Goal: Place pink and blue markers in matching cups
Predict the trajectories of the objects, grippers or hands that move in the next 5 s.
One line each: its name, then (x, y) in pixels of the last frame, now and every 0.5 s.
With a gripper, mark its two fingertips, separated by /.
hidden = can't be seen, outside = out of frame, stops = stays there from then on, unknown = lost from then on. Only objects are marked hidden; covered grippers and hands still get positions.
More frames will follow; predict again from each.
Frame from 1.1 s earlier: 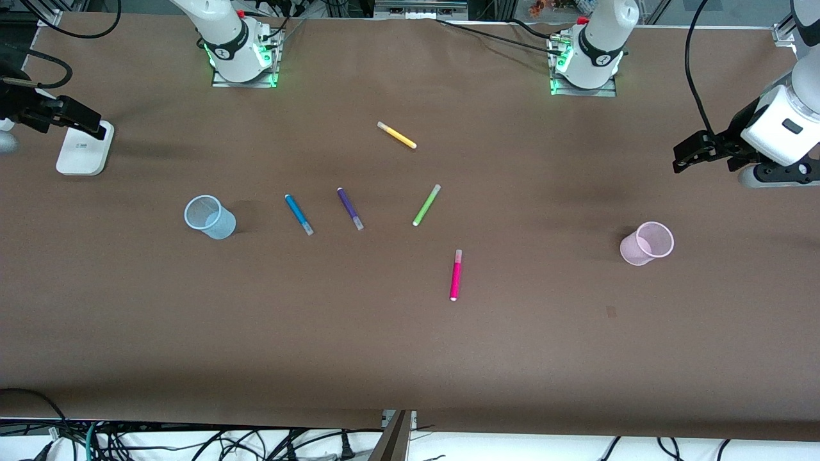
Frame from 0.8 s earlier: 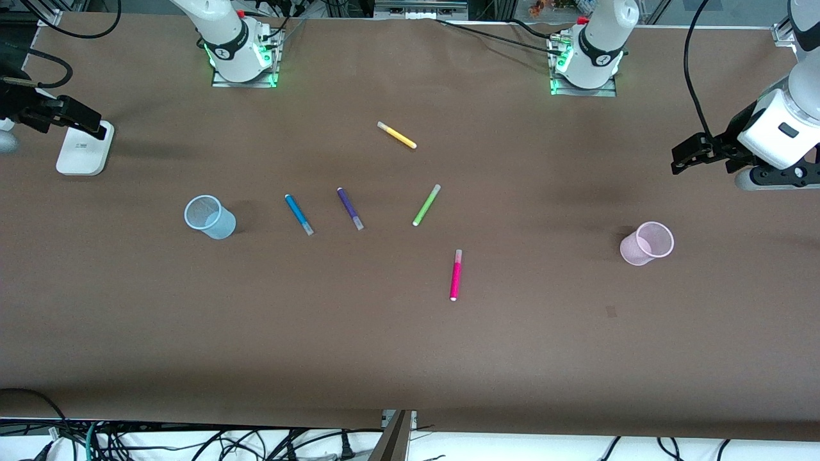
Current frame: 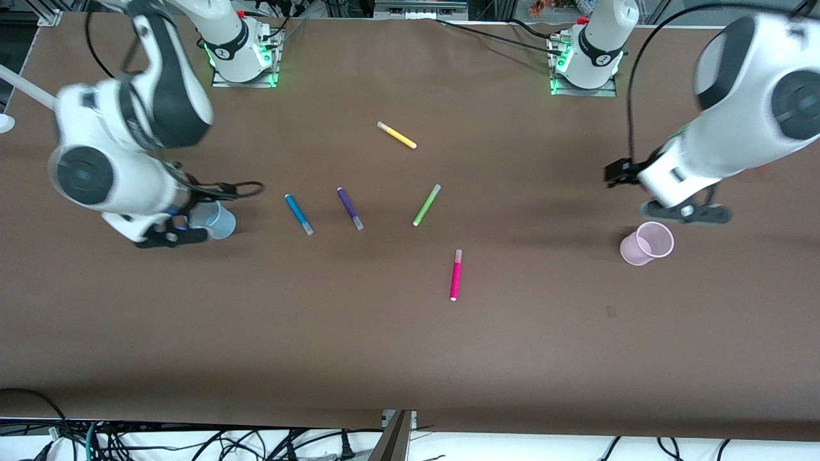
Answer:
blue marker: (299, 214) (299, 214) hidden hidden hidden hidden hidden (211, 214) stops
robot's left gripper: (610, 183)/(656, 188) (505, 237)/(544, 247) (450, 259)/(485, 268) (444, 257)/(475, 265) (456, 262)/(463, 264) (496, 250)/(503, 251) (578, 227)/(586, 229) (674, 205)/(682, 208) (691, 197)/(699, 200) (679, 207)/(692, 213) (661, 213)/(704, 229)
robot's right gripper: (186, 200)/(228, 196) (259, 223)/(295, 214) (285, 231)/(317, 221) (294, 229)/(311, 224) (300, 231)/(305, 229) (246, 215)/(252, 211) (210, 214)/(212, 208) (213, 207)/(214, 201) (214, 208)/(214, 200) (186, 227)/(193, 191) (139, 217)/(172, 195)

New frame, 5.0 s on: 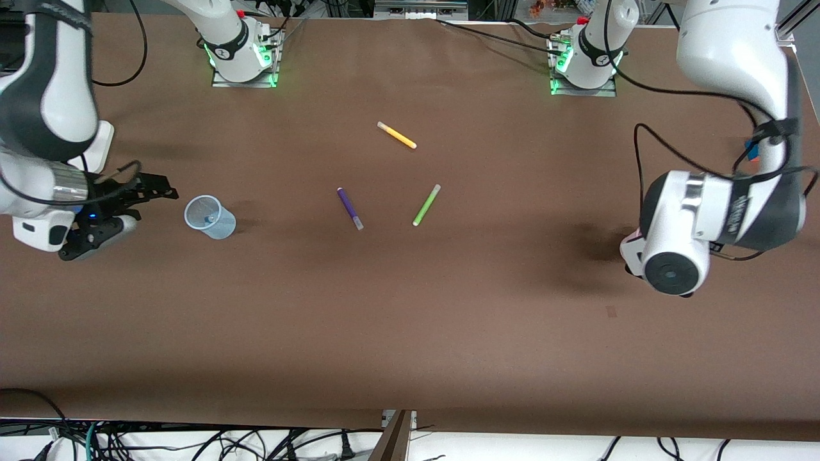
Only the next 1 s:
robot's left gripper: (661, 214)/(704, 230) (662, 219)/(714, 224) (709, 182)/(766, 183)
robot's right gripper: (140, 215)/(175, 195) (145, 179)/(191, 177) (53, 134)/(104, 139)

